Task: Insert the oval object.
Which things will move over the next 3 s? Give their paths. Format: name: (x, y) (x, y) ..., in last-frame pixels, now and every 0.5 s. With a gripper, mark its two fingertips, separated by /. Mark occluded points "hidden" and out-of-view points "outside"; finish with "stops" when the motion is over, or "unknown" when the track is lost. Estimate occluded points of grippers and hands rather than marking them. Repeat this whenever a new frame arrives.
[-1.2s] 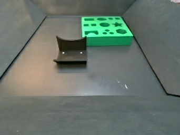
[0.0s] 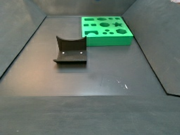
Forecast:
blue oval peg: (98, 0) (98, 3) (101, 6) (105, 10) (104, 12) (103, 14) (102, 16)
robot gripper: outside outside outside (105, 8)/(105, 6) (104, 12)/(104, 9) (102, 15)/(102, 13) (100, 18)/(101, 15)

